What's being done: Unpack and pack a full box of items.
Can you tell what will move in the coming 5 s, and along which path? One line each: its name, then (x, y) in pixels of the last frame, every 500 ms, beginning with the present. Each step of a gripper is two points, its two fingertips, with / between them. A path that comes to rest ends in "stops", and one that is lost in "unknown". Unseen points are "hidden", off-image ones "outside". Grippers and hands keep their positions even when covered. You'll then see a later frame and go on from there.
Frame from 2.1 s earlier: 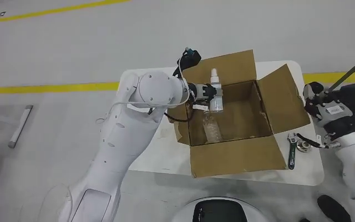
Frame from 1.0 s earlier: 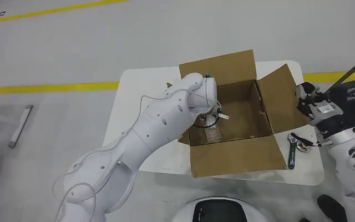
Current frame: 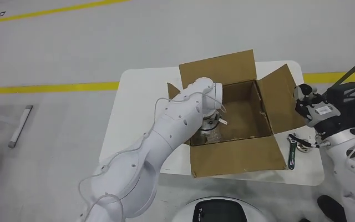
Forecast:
clear bottle with blue label: (212, 127) (218, 125) (220, 124) (222, 124) (223, 124) (224, 124) (224, 124) (220, 124) stops
robot's left gripper: (200, 123)/(209, 123) (194, 115)/(227, 118) (210, 88)/(249, 91) (179, 66)/(223, 63) (151, 68)/(193, 60) stops
robot's right gripper: (294, 87)/(294, 87) (293, 87)/(294, 87) (295, 87)/(295, 87) (336, 78)/(336, 78) (347, 112)/(348, 112) (338, 118)/(338, 118) (320, 128)/(320, 128) (317, 135)/(318, 135) (306, 142)/(318, 134) (300, 146)/(313, 136) (301, 147)/(315, 135)

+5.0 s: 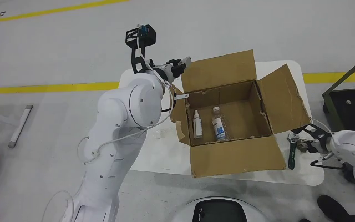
round metal flange: (304, 145) (304, 145) (304, 145) (304, 145) (304, 145) (304, 145) (305, 143) (320, 125) (348, 92) (277, 105) (237, 107)
robot's right gripper: (301, 147)/(315, 135) (301, 149)/(315, 137) (303, 149)/(316, 138) (301, 149)/(312, 140) (300, 150)/(310, 141) (300, 150)/(309, 142) (302, 147)/(307, 143) (321, 125)/(327, 123) (348, 91)/(354, 88) (277, 108)/(282, 102) (235, 108)/(239, 103)

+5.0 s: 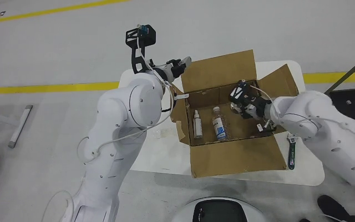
round metal flange: (237, 107) (236, 110) (235, 114) (234, 117) stops
robot's right gripper: (235, 108)/(239, 103) (234, 106)/(237, 101) (234, 111)/(237, 107) (231, 116)/(234, 112) (228, 119)/(238, 109) (251, 78)/(252, 77) (342, 88)/(342, 88) (345, 118)/(346, 118) (316, 143)/(317, 144) (296, 141)/(312, 143) (288, 144)/(305, 145)

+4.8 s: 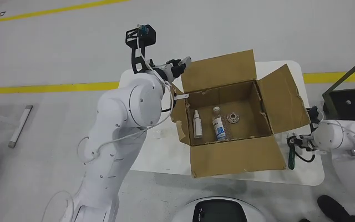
green-handled adjustable wrench: (292, 150) (292, 150) (292, 150) (292, 150) (292, 150) (294, 150) (304, 139) (325, 119) (330, 105) (298, 101) (251, 105)
robot's right gripper: (292, 143)/(308, 145) (286, 146)/(303, 146) (286, 147)/(302, 148) (285, 149)/(301, 149) (286, 149)/(298, 149) (290, 148)/(294, 148) (300, 139)/(302, 139) (327, 115)/(328, 115) (336, 101)/(336, 101) (296, 98)/(296, 98) (249, 104)/(250, 104)

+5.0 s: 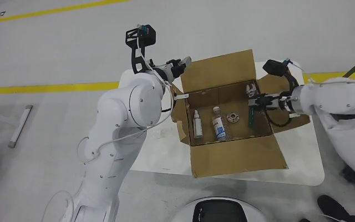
green-handled adjustable wrench: (251, 105) (238, 115) (236, 117) (234, 120) stops
brown cardboard box: (234, 113) (234, 113) (234, 113) (234, 113) (234, 113) (234, 113) (234, 113) (227, 116) stops
robot's left gripper: (151, 68)/(193, 60) (152, 68)/(193, 60) (152, 68)/(193, 60) (152, 68)/(193, 60) (152, 68)/(193, 60) (152, 68)/(193, 60) (152, 68)/(193, 60) (152, 68)/(193, 60) (139, 78)/(179, 76) (130, 99)/(162, 93) (148, 96)/(148, 96)
robot's right gripper: (249, 104)/(250, 104) (236, 114)/(236, 114) (229, 117)/(237, 115) (230, 103)/(231, 102) (295, 73)/(295, 74) (306, 69)/(307, 69) (294, 83)/(294, 83) (248, 98)/(249, 98) (249, 90)/(249, 90) (249, 85)/(249, 85) (249, 83)/(249, 83)

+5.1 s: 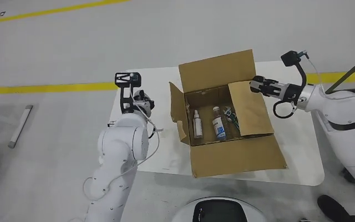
brown cardboard box: (227, 116) (227, 116) (229, 117) (229, 117) (229, 117) (229, 117) (230, 122) (231, 127) stops
robot's left gripper: (145, 96)/(145, 95) (171, 110)/(172, 110) (202, 107)/(203, 107) (205, 112)/(205, 113) (205, 114)/(205, 114) (205, 114)/(205, 114) (190, 106)/(205, 114) (157, 105)/(189, 120) (158, 101)/(191, 118) (146, 122)/(173, 149) (162, 145)/(182, 174)
robot's right gripper: (248, 83)/(249, 83) (274, 60)/(274, 60) (267, 60)/(267, 61) (255, 59)/(255, 59) (261, 59)/(261, 59) (248, 64)/(248, 64) (248, 63)/(248, 63) (241, 75)/(241, 75) (235, 91)/(236, 91) (236, 92)/(236, 92) (234, 94)/(234, 94)

